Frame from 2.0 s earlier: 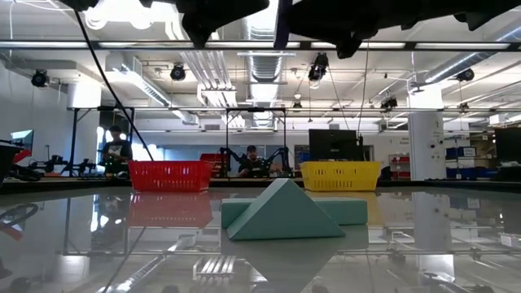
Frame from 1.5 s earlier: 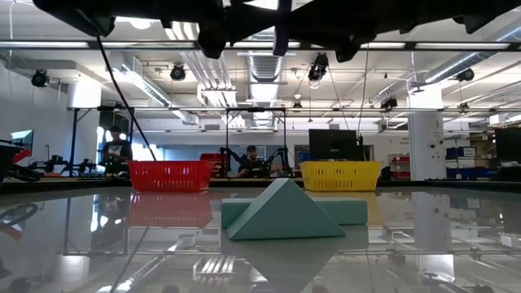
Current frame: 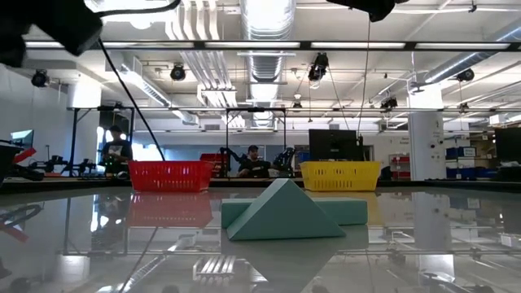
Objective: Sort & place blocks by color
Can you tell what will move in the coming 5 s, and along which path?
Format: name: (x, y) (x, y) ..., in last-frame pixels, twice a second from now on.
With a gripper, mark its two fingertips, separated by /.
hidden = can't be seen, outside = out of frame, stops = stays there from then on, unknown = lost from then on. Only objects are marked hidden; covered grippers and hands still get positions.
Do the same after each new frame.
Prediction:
teal rectangular block: (294, 212) (294, 212) (294, 212) (294, 212) (294, 212) (294, 212) (292, 212) (283, 211) (278, 210) stops
robot's left gripper: outside outside (58, 93)/(39, 61) (218, 92)/(214, 82) (250, 137)/(250, 137) (256, 140)/(255, 145) (255, 140)/(254, 145) (250, 125)/(248, 127) (241, 89)/(236, 82) (238, 95)/(234, 89) (239, 70)/(234, 61)
robot's right gripper: outside outside outside outside/(327, 0) outside/(327, 4) (361, 70)/(347, 83) (356, 155)/(355, 156) (332, 190)/(331, 190) (294, 172)/(294, 172) (318, 142)/(314, 144) (308, 152)/(284, 153)

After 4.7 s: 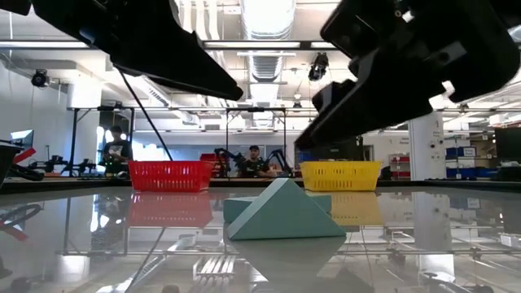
teal rectangular block: (278, 208) (278, 208) (279, 209) (282, 203) (289, 46) hidden hidden hidden hidden hidden (189, 119)
robot's left gripper: (238, 93)/(234, 87) (233, 51)/(227, 38) (232, 24)/(225, 7) (234, 20)/(227, 3) outside outside outside outside outside outside (202, 105)/(207, 106)
robot's right gripper: (317, 137)/(303, 143) (305, 156)/(279, 155) (302, 216)/(280, 208) (291, 200)/(281, 196) (296, 51)/(287, 57) outside outside outside outside (299, 10)/(298, 22) (323, 17)/(319, 29)

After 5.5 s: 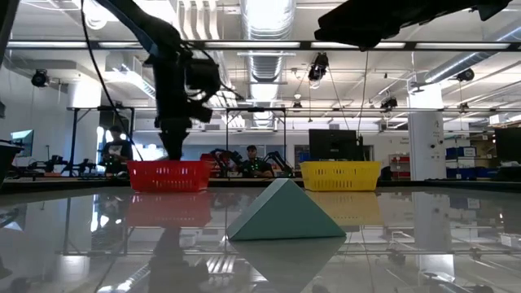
teal triangular block: (285, 215) (285, 215) (285, 215) (285, 215) (285, 215) (285, 215) (264, 216) (258, 215) (255, 215) (259, 164) (264, 101)
robot's left gripper: (173, 159)/(175, 161) (172, 167)/(173, 170) (193, 132)/(196, 134) (239, 36)/(242, 25) (244, 14)/outside (242, 17)/(243, 2) stops
robot's right gripper: (321, 25)/(317, 36) (321, 26)/(317, 37) (322, 35)/(319, 45) (331, 69)/(332, 84) (379, 78)/(377, 113) (402, 155)/(372, 161) (311, 195)/(296, 192) (291, 162)/(281, 168) (276, 184)/(271, 188) (267, 200)/(265, 200) (285, 145)/(280, 143)

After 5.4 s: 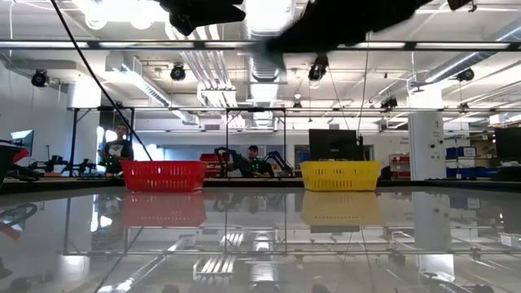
teal triangular block: (269, 50) hidden hidden hidden hidden hidden (201, 114) (157, 146) hidden hidden hidden
robot's left gripper: (241, 14)/outside outside outside outside outside (275, 7)/outside (189, 112)/(195, 114) (164, 152)/(165, 153) (174, 149)/(175, 152) (194, 129)/(198, 132) (240, 61)/(245, 56)
robot's right gripper: (275, 53)/(272, 55) outside outside outside outside (294, 16)/(299, 28) (329, 31)/(333, 43) (329, 34)/(334, 45) (330, 37)/(334, 47) (331, 41)/(336, 52) (340, 62)/(345, 82)

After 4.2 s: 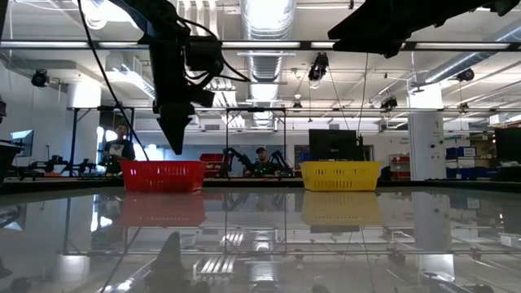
purple rectangular block: hidden hidden hidden hidden hidden hidden hidden hidden (392, 34) (372, 4) hidden
robot's left gripper: (174, 147)/(176, 151) (222, 101)/(227, 101) (236, 51)/(239, 46) (230, 52)/(234, 52) (223, 58)/(227, 61) (223, 59)/(226, 62) (223, 58)/(227, 61) (242, 44)/(246, 39) (291, 4)/outside outside outside
robot's right gripper: (330, 37)/(334, 47) (331, 41)/(336, 54) (353, 78)/(357, 103) (495, 158)/(506, 154) outside outside outside outside (399, 41)/(399, 46) outside outside

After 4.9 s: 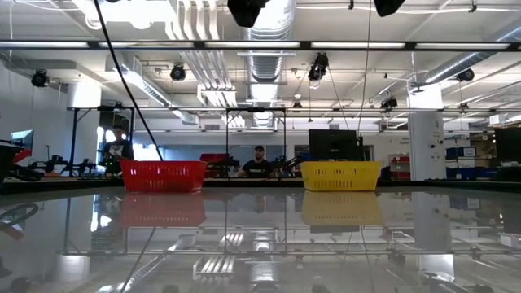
purple rectangular block: hidden hidden (316, 4) (237, 80) (148, 94) hidden hidden hidden hidden hidden hidden
robot's left gripper: outside outside outside (264, 69)/(267, 61) (181, 98)/(182, 93) (98, 99)/(96, 96) outside outside outside (78, 63)/(8, 33) (152, 66)/(143, 64)
robot's right gripper: outside outside outside/(319, 2) outside/(337, 19) (341, 1)/(338, 23) (340, 4)/(338, 25) (341, 5)/(338, 26) (341, 5)/(338, 26) (341, 5)/(338, 26) (345, 23)/(340, 38) (345, 52)/(339, 59)

